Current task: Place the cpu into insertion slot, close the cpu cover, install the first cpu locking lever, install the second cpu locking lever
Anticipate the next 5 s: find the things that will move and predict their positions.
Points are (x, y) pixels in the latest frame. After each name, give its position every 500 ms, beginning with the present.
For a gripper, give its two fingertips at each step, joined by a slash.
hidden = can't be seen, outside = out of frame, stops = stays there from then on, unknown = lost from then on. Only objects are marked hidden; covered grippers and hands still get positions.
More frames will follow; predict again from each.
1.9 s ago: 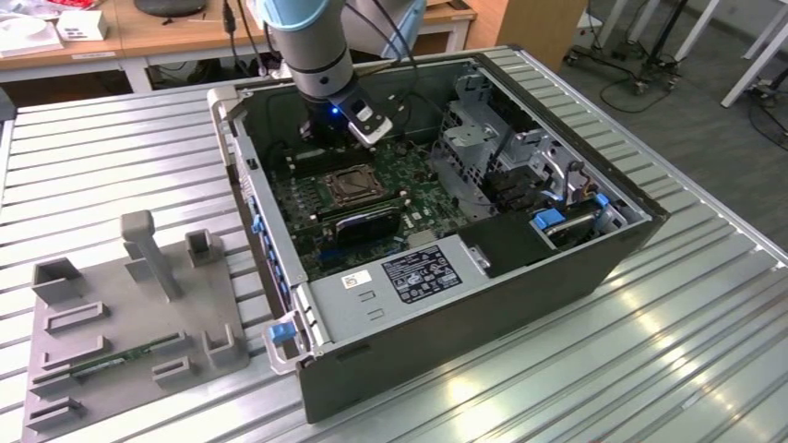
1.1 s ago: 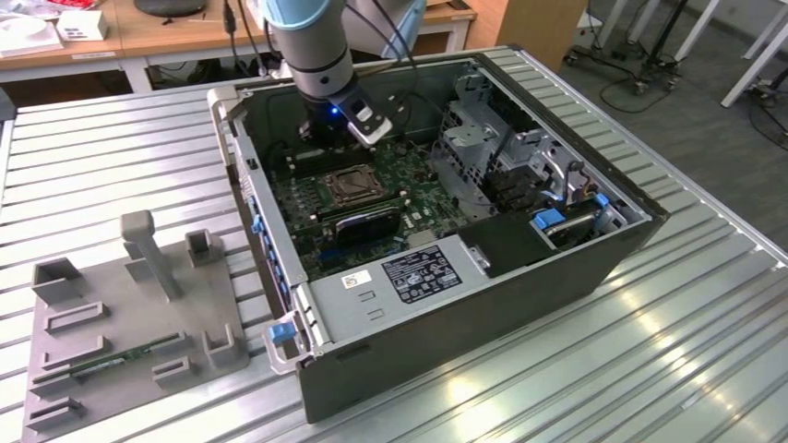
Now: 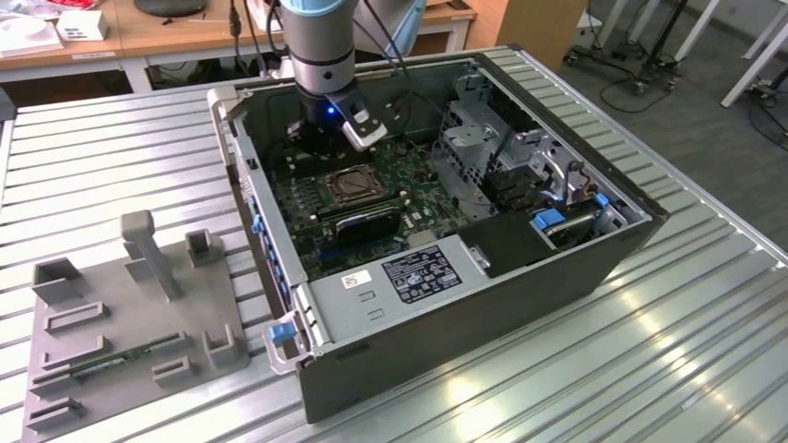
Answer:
gripper: (337, 167)/(336, 167) (335, 167)/(335, 167) (334, 170)/(334, 170) (334, 170)/(334, 170) (333, 170)/(333, 170) (333, 169)/(333, 170) (334, 172)/(334, 172) (337, 174)/(337, 175) (351, 173)/(351, 173) stops

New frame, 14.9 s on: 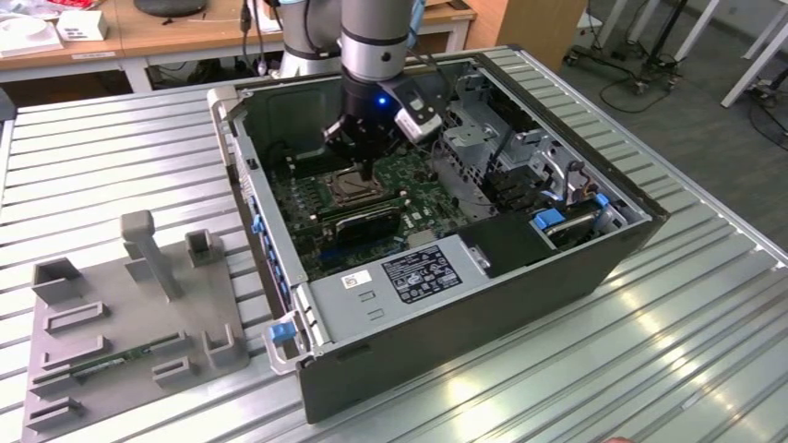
gripper: (368, 179)/(367, 179) (366, 181)/(365, 181) (361, 183)/(360, 183) (356, 185)/(355, 185) (352, 186)/(352, 186) (354, 189)/(353, 189) (353, 190)/(353, 190) (352, 191)/(351, 191) (349, 193)/(349, 193) (347, 196)/(346, 196) (346, 200)/(346, 200)

